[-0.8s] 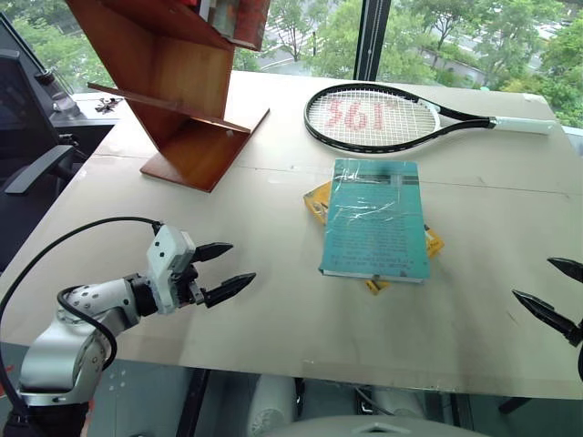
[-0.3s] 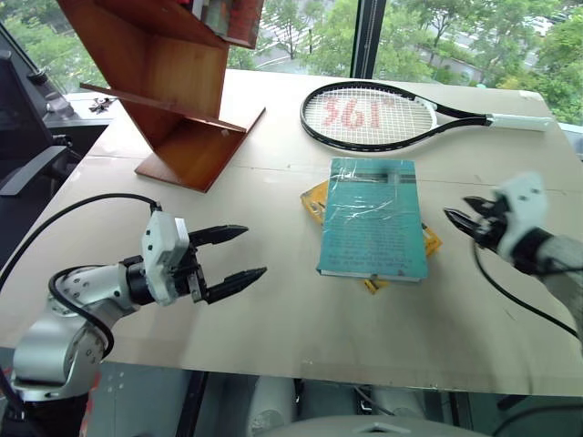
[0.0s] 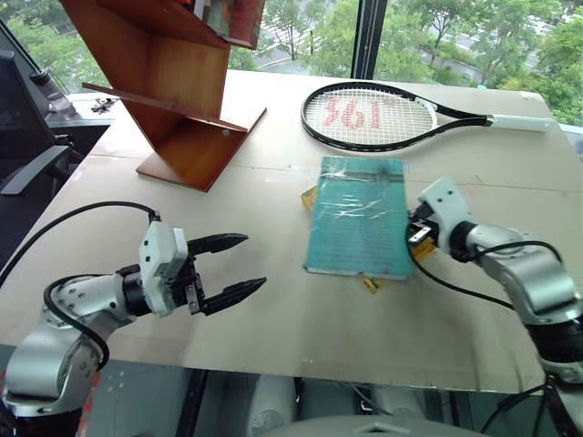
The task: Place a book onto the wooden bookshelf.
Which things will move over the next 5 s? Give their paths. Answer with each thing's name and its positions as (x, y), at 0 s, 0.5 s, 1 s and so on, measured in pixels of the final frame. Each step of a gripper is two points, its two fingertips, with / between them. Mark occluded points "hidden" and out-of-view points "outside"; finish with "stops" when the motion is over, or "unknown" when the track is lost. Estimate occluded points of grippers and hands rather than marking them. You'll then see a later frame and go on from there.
teal book: (360, 216) (329, 216) (322, 217) (320, 183) (319, 148) (242, 73) (186, 79) (170, 92) (170, 92) (158, 91) (155, 92)
left gripper: (249, 237)/(267, 279) (230, 229)/(254, 245) (277, 226)/(291, 211) (283, 208)/(294, 197) (288, 191)/(296, 182) (211, 88)/(214, 73) (141, 73)/(146, 57) (178, 154)/(183, 146) (256, 149)/(260, 147) (259, 113)/(263, 111) (256, 123)/(261, 121)
right gripper: (393, 212)/(385, 220) (428, 222)/(419, 233) (459, 251)/(432, 298) (461, 242)/(434, 290) (464, 232)/(436, 282) (444, 203)/(419, 253) (432, 198)/(407, 249) (431, 194)/(407, 244) (442, 186)/(415, 237) (447, 177)/(416, 228) (444, 172)/(411, 223)

